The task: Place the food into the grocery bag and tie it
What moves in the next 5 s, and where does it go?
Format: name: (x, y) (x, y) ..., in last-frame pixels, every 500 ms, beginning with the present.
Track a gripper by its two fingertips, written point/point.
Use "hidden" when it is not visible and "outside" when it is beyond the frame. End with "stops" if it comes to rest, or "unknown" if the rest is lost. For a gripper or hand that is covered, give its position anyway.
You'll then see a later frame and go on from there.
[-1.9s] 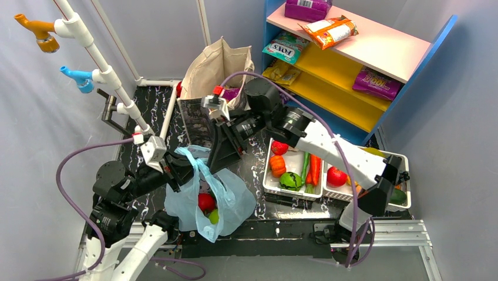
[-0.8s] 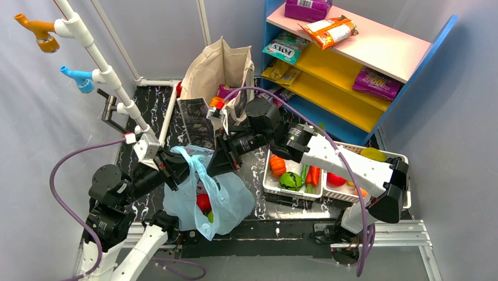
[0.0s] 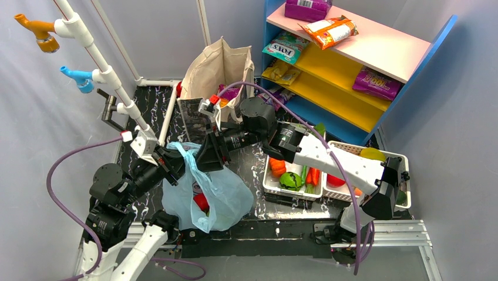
light blue plastic bag: (207, 192) (205, 189) (204, 188) (204, 188) (206, 186) (215, 182) (220, 185) stops
robot's left gripper: (197, 151)/(197, 151) (195, 146)/(195, 146) (191, 143)/(191, 143) (189, 148)/(189, 148) (191, 165)/(191, 165) (202, 181)/(202, 181) (200, 180)/(200, 180) (180, 186)/(189, 199) (178, 158)/(191, 159) (189, 171)/(197, 169) (197, 185)/(205, 181)
robot's right gripper: (190, 172)/(191, 165) (183, 174)/(184, 167) (176, 171)/(180, 164) (184, 160)/(184, 160) (198, 148)/(198, 148) (204, 138)/(204, 138) (223, 134)/(223, 134) (228, 131)/(228, 131) (215, 138)/(215, 138) stops

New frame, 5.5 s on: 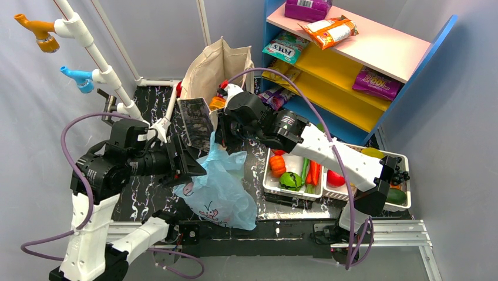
light blue plastic bag: (219, 187) (219, 187) (220, 188) (221, 188) (228, 178) (237, 174) (236, 178) stops
robot's left gripper: (194, 177)/(205, 172) (199, 179)/(205, 175) (206, 177)/(212, 173) (212, 178)/(212, 178) (206, 174)/(206, 174) (201, 179)/(201, 179) (189, 208)/(191, 208) (197, 171)/(206, 170) (213, 172)/(218, 171) (216, 174)/(219, 173) (218, 178)/(222, 176)
robot's right gripper: (214, 139)/(214, 139) (213, 139)/(213, 139) (213, 139)/(213, 139) (212, 139)/(212, 139) (217, 132)/(217, 132) (242, 126)/(242, 126) (260, 140)/(260, 140) (245, 138)/(245, 138) stops

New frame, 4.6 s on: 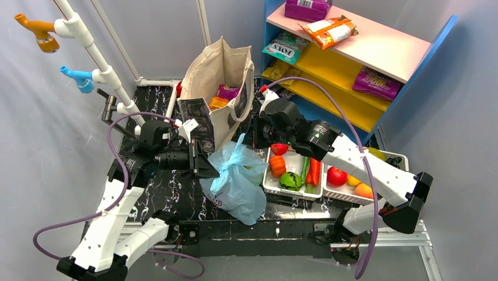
light blue plastic bag: (234, 181) (235, 180) (234, 179) (238, 177) (243, 173) (235, 180) (234, 181) (234, 181) (234, 181) (233, 180) (233, 172)
robot's left gripper: (219, 175)/(219, 175) (219, 180)/(220, 179) (218, 176)/(218, 176) (205, 189)/(205, 189) (193, 209)/(193, 209) (198, 162)/(210, 163) (218, 148)/(229, 154) (228, 149)/(240, 161) (230, 149)/(241, 163) (234, 154)/(243, 167) (230, 163)/(230, 163)
robot's right gripper: (242, 140)/(242, 140) (243, 139)/(243, 139) (245, 137)/(245, 137) (261, 143)/(261, 143) (277, 145)/(277, 145) (253, 156)/(253, 156) (251, 153)/(260, 150) (283, 156)/(298, 155) (298, 159)/(313, 160) (307, 161)/(322, 164) (314, 162)/(327, 166)

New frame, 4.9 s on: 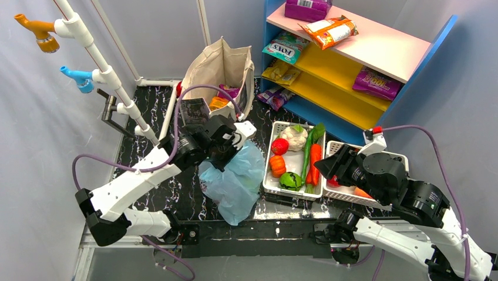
light blue plastic bag: (233, 180) (235, 143) (238, 106) (246, 69) (233, 46) (223, 51) (221, 68) (222, 82) (224, 85) stops
robot's left gripper: (230, 160)/(230, 160) (223, 136)/(223, 136) (225, 79)/(225, 79) (236, 17)/(236, 17) outside (211, 40)/(211, 40) (200, 54)/(200, 54) (217, 79)/(217, 79) (221, 87)/(221, 87) (216, 99)/(224, 99) (192, 66)/(215, 65)
robot's right gripper: (314, 162)/(327, 166) (313, 163)/(326, 167) (307, 160)/(320, 163) (299, 157)/(312, 158) (293, 154)/(307, 150) (288, 152)/(302, 145) (281, 150)/(295, 143) (280, 150)/(293, 142) (285, 147)/(298, 140) (283, 147)/(297, 139) (281, 149)/(294, 141)

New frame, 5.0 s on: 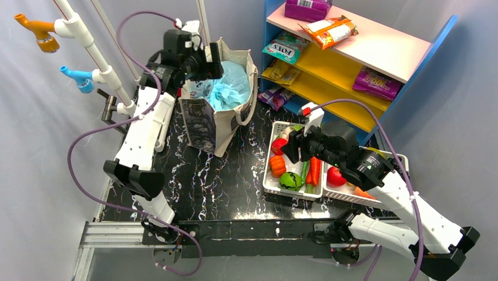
light blue plastic bag: (221, 86) (221, 87) (220, 87) (220, 95) (219, 106) (213, 125) stops
beige canvas tote bag: (219, 96) (219, 97) (219, 97) (217, 106) (215, 118) (210, 133) stops
robot's left gripper: (200, 70)/(222, 70) (177, 92)/(200, 90) (183, 99)/(187, 99) (192, 102)/(193, 102) (188, 127)/(189, 127) (172, 143)/(193, 130) (169, 106)/(192, 95) (169, 99)/(193, 89) (170, 102)/(194, 93) stops
robot's right gripper: (281, 147)/(294, 140) (283, 149)/(296, 141) (282, 150)/(295, 142) (283, 151)/(295, 144) (282, 152)/(294, 144) (275, 151)/(287, 143) (275, 125)/(291, 119) (281, 116)/(300, 115) (287, 127)/(305, 129) stops

